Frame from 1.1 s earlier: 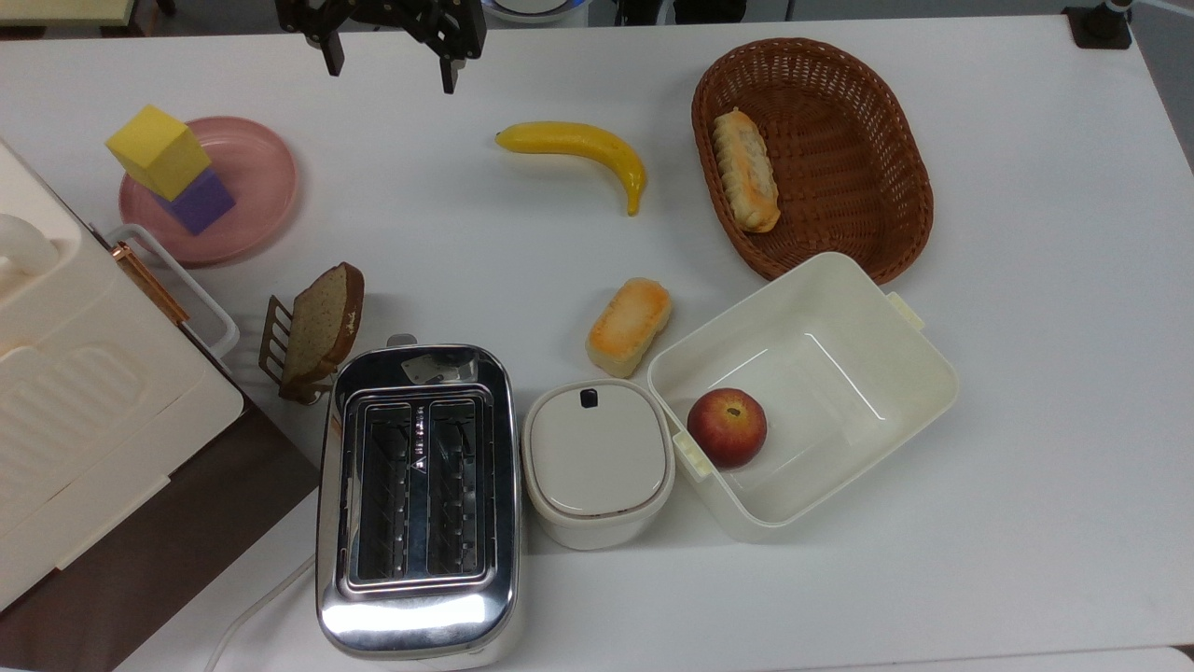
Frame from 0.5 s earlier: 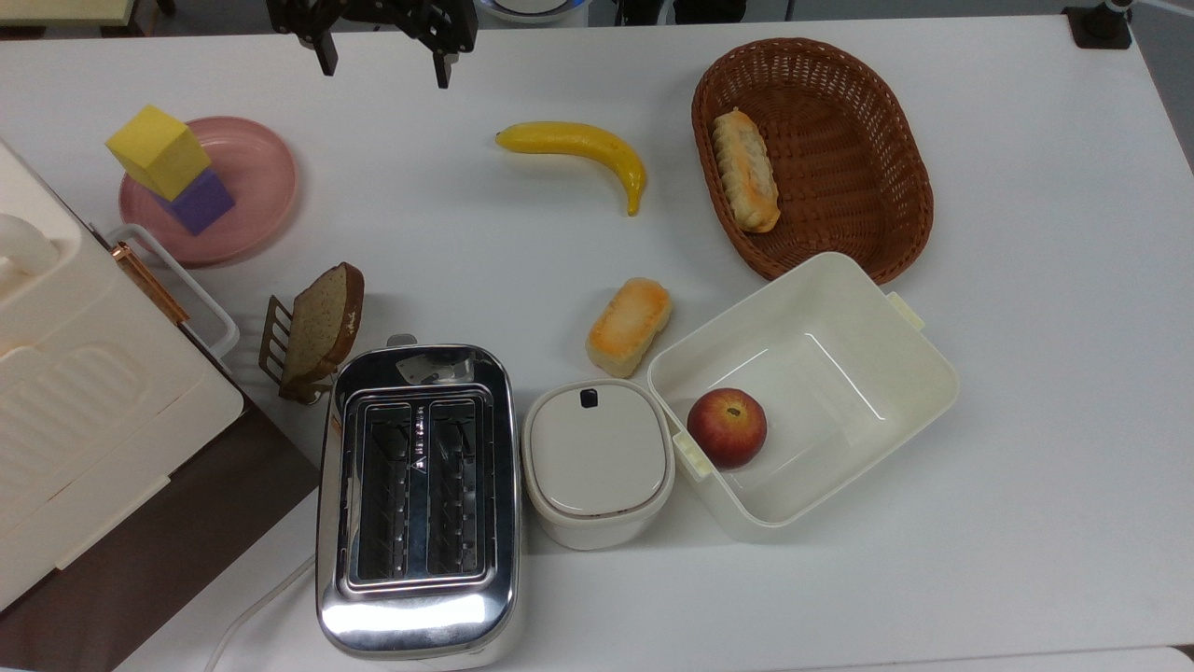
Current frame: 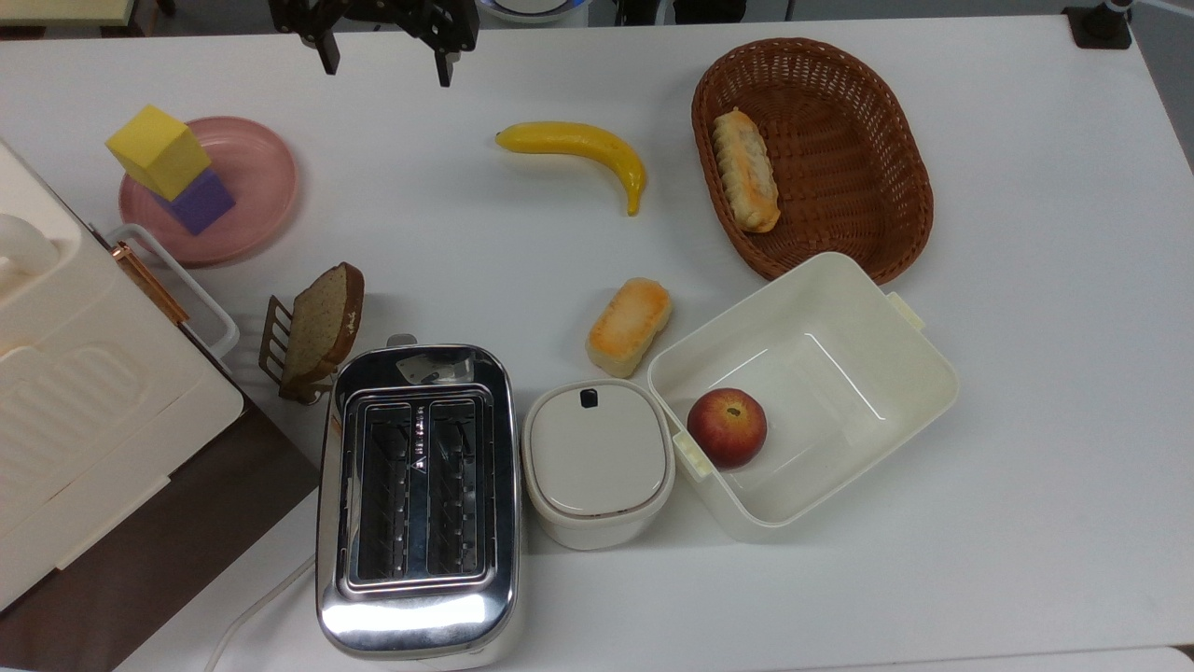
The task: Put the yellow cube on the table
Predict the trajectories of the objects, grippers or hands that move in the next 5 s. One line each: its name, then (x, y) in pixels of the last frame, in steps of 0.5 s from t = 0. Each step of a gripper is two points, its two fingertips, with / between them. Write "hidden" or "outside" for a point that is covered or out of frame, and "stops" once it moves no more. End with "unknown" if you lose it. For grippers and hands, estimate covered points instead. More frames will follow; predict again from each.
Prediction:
yellow cube: (159, 153) (159, 153) (159, 153) (159, 153) (159, 153) (159, 153) (159, 153) (158, 154) (159, 159) (202, 177) (331, 213)
gripper: (339, 68)/(442, 80) (356, 61)/(454, 75) (210, 22)/(290, 57) (104, 56)/(169, 101) (95, 93)/(156, 140) (103, 103)/(162, 150) (111, 121)/(170, 167) (125, 135)/(184, 179) (138, 155)/(175, 182) (142, 153)/(184, 179) (327, 221)/(378, 238)

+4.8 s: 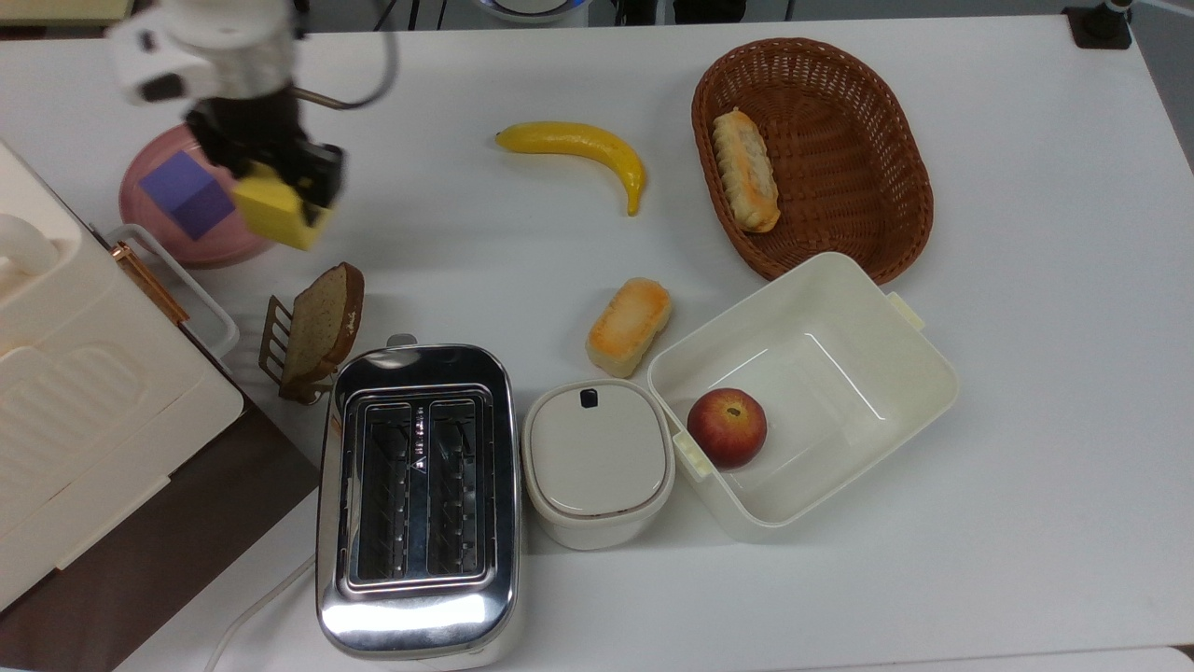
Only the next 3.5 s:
yellow cube: (284, 203) (424, 232) (428, 241) (397, 308) stops
gripper: (256, 201)/(305, 221) (397, 234)/(450, 247) (394, 237)/(462, 254) (386, 219)/(471, 242) (403, 64)/(505, 89) (383, 35)/(485, 60) stops

